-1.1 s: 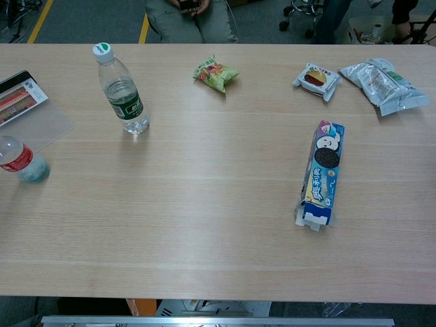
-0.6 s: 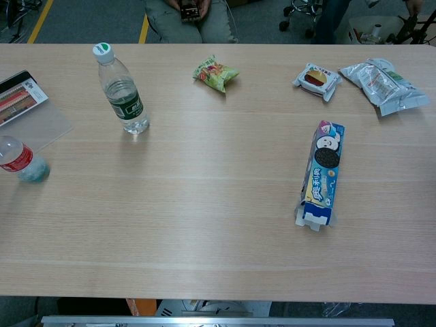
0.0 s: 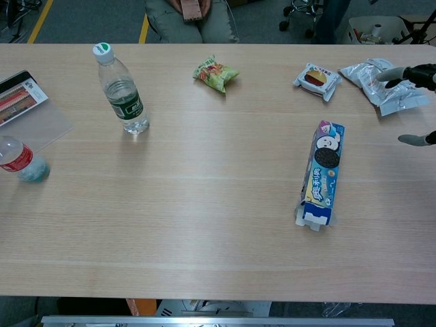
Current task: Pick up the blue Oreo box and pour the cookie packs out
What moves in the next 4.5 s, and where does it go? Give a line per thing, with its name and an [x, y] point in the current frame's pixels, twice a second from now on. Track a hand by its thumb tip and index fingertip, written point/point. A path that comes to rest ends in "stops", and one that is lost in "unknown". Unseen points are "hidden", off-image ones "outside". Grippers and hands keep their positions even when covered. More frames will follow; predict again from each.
blue Oreo box: [322, 174] [322, 174] [322, 174] [320, 172] [315, 155] [317, 113] [330, 83] [334, 78] [304, 120] [279, 148]
silver robot hand: [400, 138]/[378, 78] [369, 154]/[334, 104] [347, 164]/[307, 125] [334, 168]/[300, 138] [327, 152]/[304, 130] [328, 109]/[306, 88] [337, 81]/[315, 62] [339, 77]/[317, 59] [311, 110]/[295, 87] [275, 132]/[275, 94]

